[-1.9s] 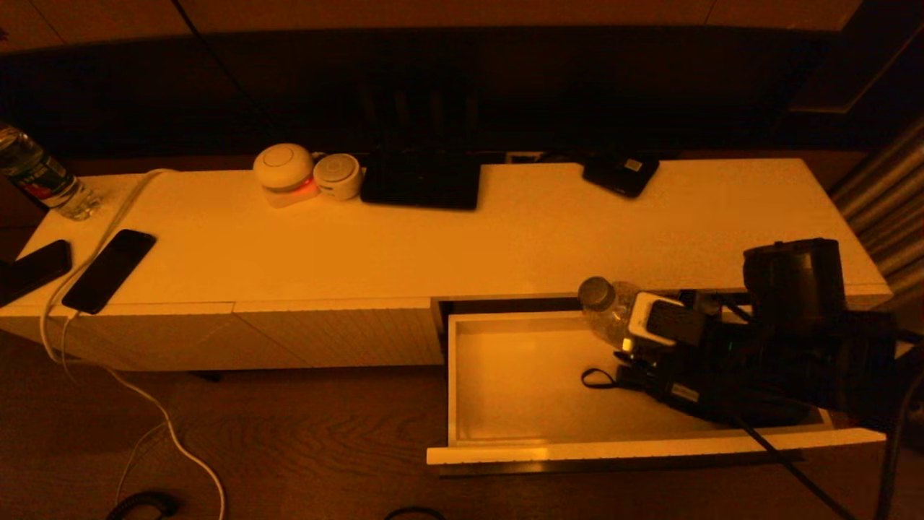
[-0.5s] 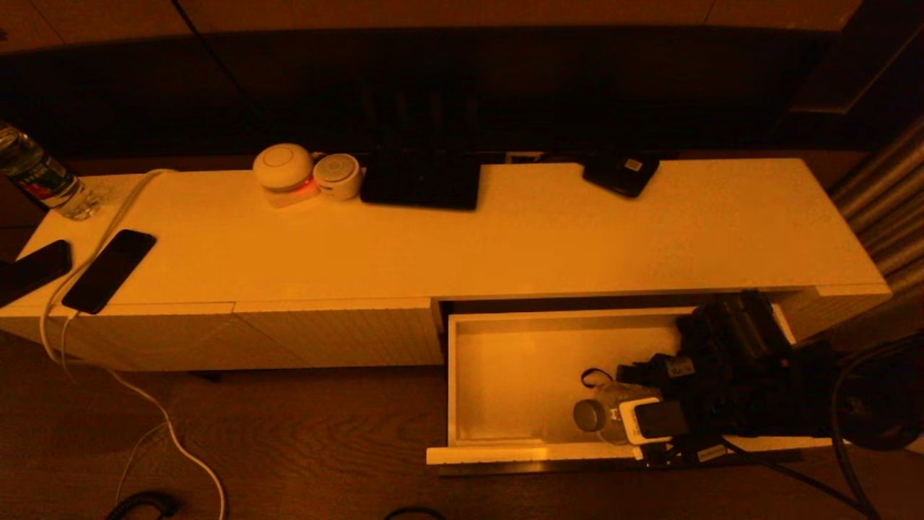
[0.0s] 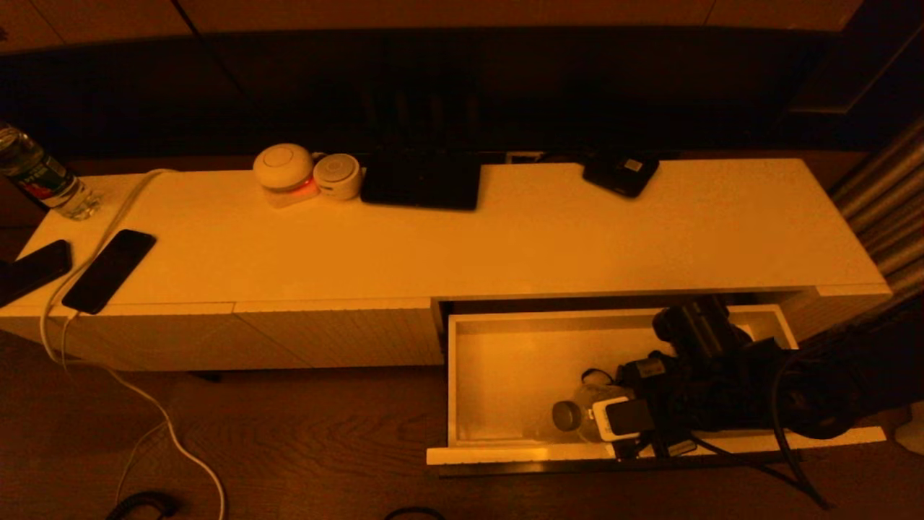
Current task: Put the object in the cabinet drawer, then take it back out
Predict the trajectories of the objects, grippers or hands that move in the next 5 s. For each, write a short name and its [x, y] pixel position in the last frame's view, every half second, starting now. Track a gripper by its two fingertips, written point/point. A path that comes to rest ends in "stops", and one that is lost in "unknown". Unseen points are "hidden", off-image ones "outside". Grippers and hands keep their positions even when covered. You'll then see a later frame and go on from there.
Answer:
clear plastic water bottle: [595, 413] [582, 408] [570, 403] [570, 400] [570, 400] [570, 400] [570, 400] [570, 400] [570, 400] [569, 396] [565, 376]
white cabinet drawer: [635, 386] [635, 386] [635, 386] [635, 386] [635, 386] [635, 386] [635, 386] [635, 386] [635, 386] [635, 382] [632, 363]
black folded umbrella: [718, 380] [718, 380] [718, 380] [718, 380] [718, 380] [718, 380] [718, 380] [718, 380] [718, 380] [716, 376] [709, 355]
robot's right gripper: [621, 431]/[610, 394] [622, 440]/[606, 390] [622, 443]/[603, 382] [639, 420]/[625, 349] [686, 407]/[687, 322] [785, 518]/[782, 484] outside [717, 513]/[718, 512] [692, 485]/[693, 483] [674, 462]/[675, 461] [650, 430]/[650, 429]

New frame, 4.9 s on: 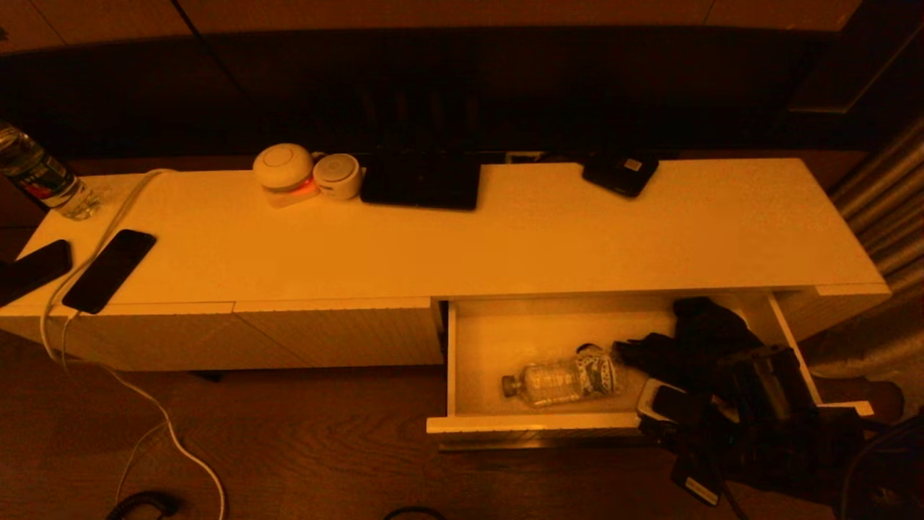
clear plastic water bottle: [566, 380] [560, 352] hidden hidden hidden hidden hidden hidden hidden hidden hidden
white cabinet drawer: [632, 365] [629, 345] [625, 329] [622, 314] [618, 300] [617, 293] stops
black folded umbrella: [710, 358] [703, 335] hidden hidden hidden hidden hidden hidden hidden hidden hidden
robot's right gripper: [653, 435]/[654, 434] [638, 405]/[638, 403] [634, 375]/[635, 374] [626, 347]/[627, 346] [619, 324]/[620, 323] [618, 309]/[619, 308] [621, 308]/[622, 308] [655, 351]/[656, 350] [713, 458]/[713, 456] [698, 468]/[698, 466] [649, 430]/[649, 428]

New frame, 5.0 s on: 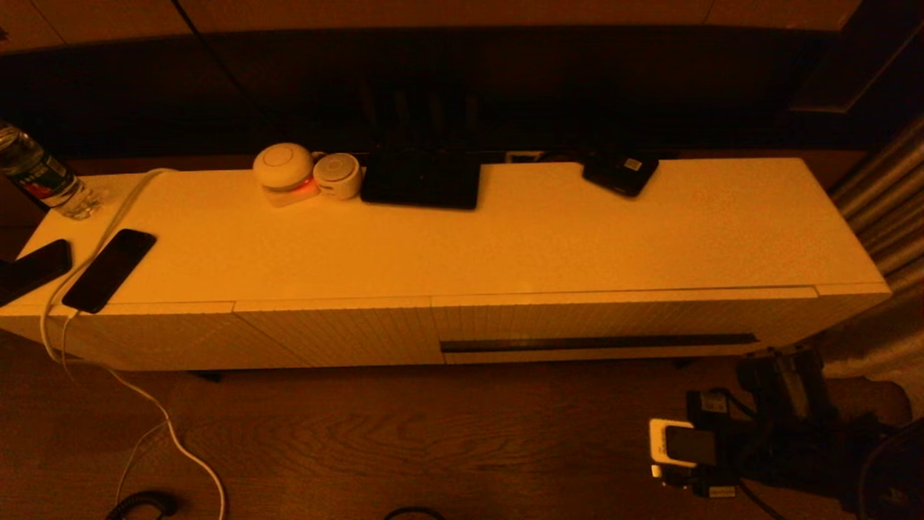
robot's right gripper: [649, 430]/[649, 428] [637, 406]/[637, 404] [633, 425]/[632, 387] [643, 437]/[633, 380] [638, 426]/[626, 366] [635, 415]/[624, 355] [629, 403]/[621, 345] [626, 393]/[618, 336] [623, 389]/[616, 333] [622, 392]/[615, 337] [627, 408]/[618, 350]

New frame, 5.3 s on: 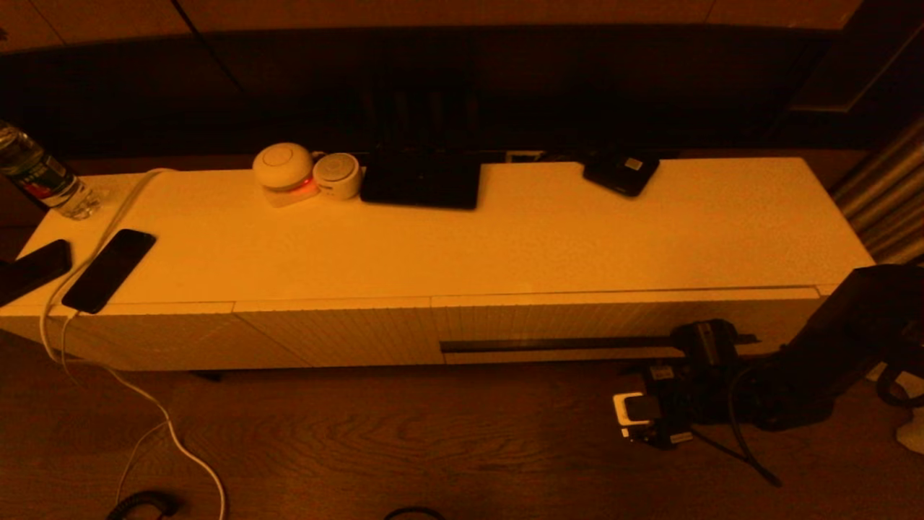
clear plastic water bottle: hidden hidden hidden hidden hidden hidden hidden [556, 306] [557, 328] stops
white cabinet drawer: [616, 292] [616, 292] [616, 292] [616, 292] [616, 292] [616, 292] [617, 295] [621, 308] [624, 321] stops
robot's right gripper: [634, 430]/[621, 369] [638, 445]/[623, 381] [627, 411]/[616, 350] [620, 395]/[612, 337] [620, 393]/[613, 336] [623, 402]/[616, 344] [627, 420]/[617, 360] [636, 443]/[623, 380] [650, 470]/[633, 401] [682, 463]/[667, 400] [741, 453]/[741, 450]

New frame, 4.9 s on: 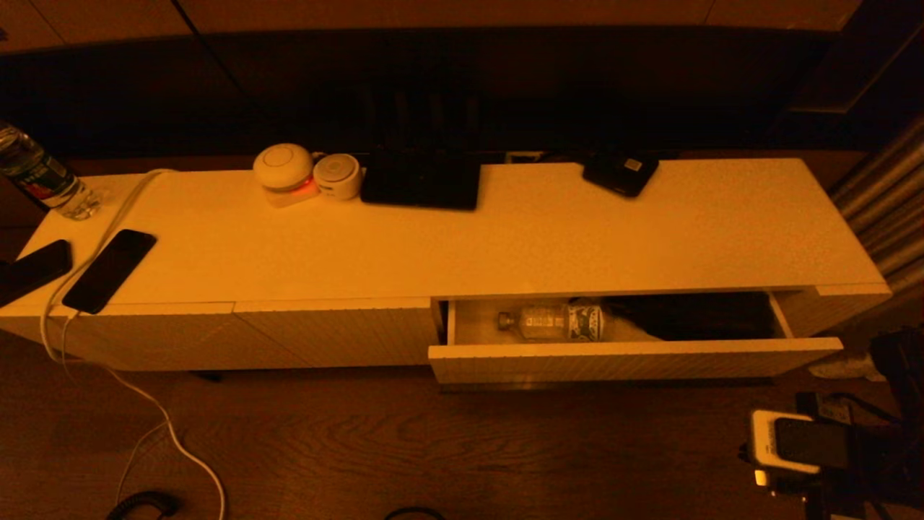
clear plastic water bottle: [557, 322] [557, 322] [557, 322] [557, 322] [557, 322] [557, 322] [557, 322] [557, 322] [558, 329] [559, 351] [560, 356]
white cabinet drawer: [624, 321] [624, 321] [624, 321] [624, 321] [624, 321] [624, 321] [624, 321] [624, 321] [624, 324] [627, 336] [629, 345]
black folded umbrella: [694, 311] [694, 311] [694, 311] [694, 311] [694, 311] [694, 311] [694, 311] [694, 311] [696, 315] [701, 328] [704, 338]
robot's right gripper: [741, 455]/[740, 451] [701, 395]/[702, 394] [659, 346]/[660, 346] [634, 336]/[636, 336] [622, 321]/[624, 320] [626, 308]/[628, 307] [624, 305]/[625, 305] [616, 316]/[617, 316] [613, 338]/[614, 338] [624, 366]/[625, 366] [633, 390]/[635, 390]

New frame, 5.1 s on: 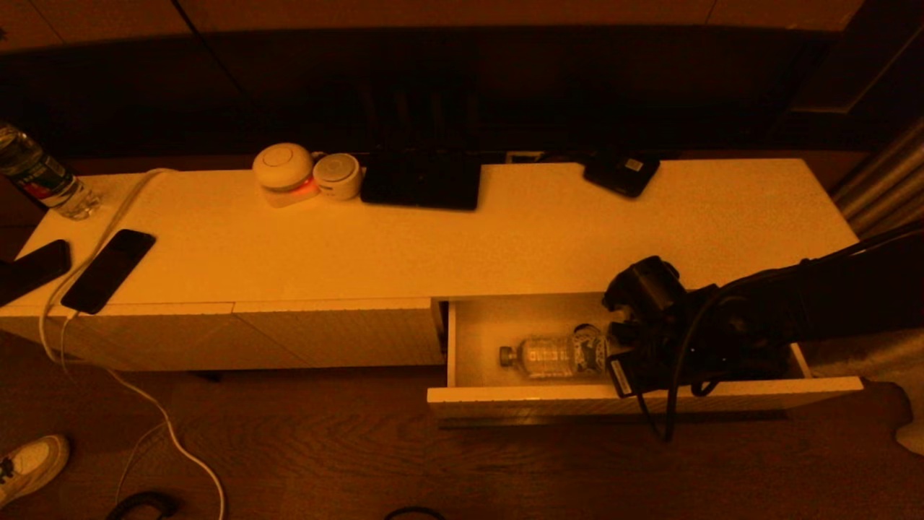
clear plastic water bottle: [560, 357] [563, 378] [566, 393] stops
white cabinet drawer: [630, 347] [631, 361] [634, 376] stops
black folded umbrella: [705, 339] [709, 355] [715, 370] stops
robot's right gripper: [633, 392]/[635, 392] [633, 417]/[634, 417] [639, 445]/[641, 445] [632, 441]/[634, 440] [632, 379]/[633, 379] [694, 347]/[695, 346] [749, 354]/[749, 352] [758, 383]/[758, 381] [755, 408]/[741, 373] [757, 417]/[734, 360] [751, 410]/[727, 348]

